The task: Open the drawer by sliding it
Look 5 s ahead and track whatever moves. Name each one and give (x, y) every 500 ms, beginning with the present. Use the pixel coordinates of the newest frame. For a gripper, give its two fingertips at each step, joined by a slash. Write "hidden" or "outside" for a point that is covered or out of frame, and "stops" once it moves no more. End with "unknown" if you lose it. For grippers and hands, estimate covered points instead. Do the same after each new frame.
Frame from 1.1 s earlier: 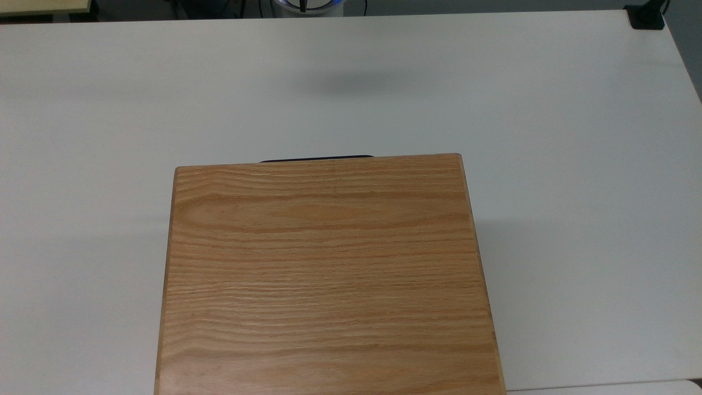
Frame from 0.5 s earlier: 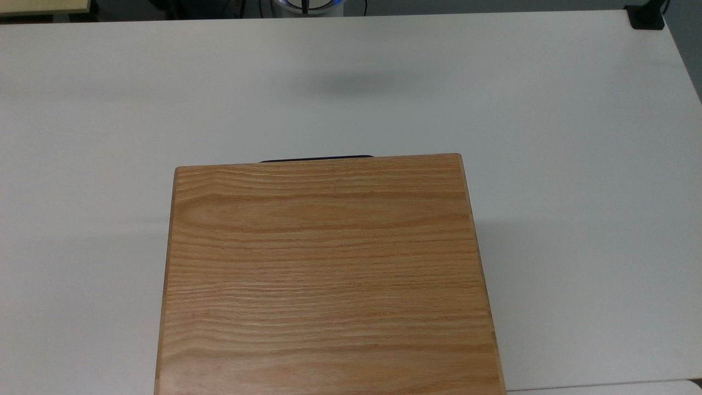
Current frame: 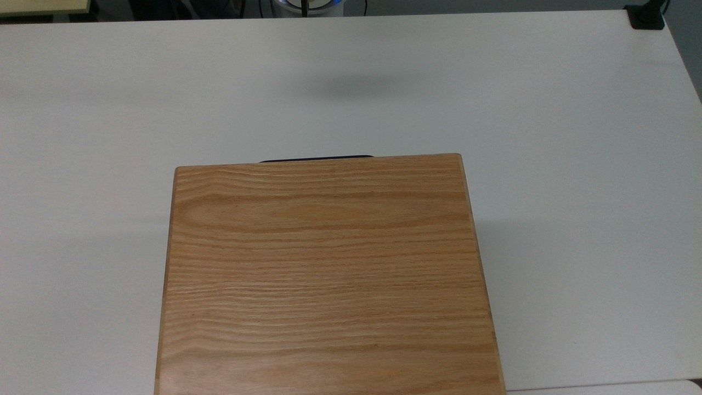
wooden drawer with black handle: (326, 278) (326, 278) (326, 278) (326, 278) (326, 278) (326, 276) (325, 256) (320, 202) (313, 150) (310, 125) (309, 117)
gripper: (245, 12)/(306, 17) (264, 37)/(317, 53) (297, 87)/(321, 114) (303, 133)/(309, 158) (311, 153)/(316, 172) (317, 167)/(320, 178) (317, 156)/(319, 161) (317, 110)/(319, 114) (303, 59)/(306, 63) (304, 41)/(308, 44) (309, 1)/(338, 9)

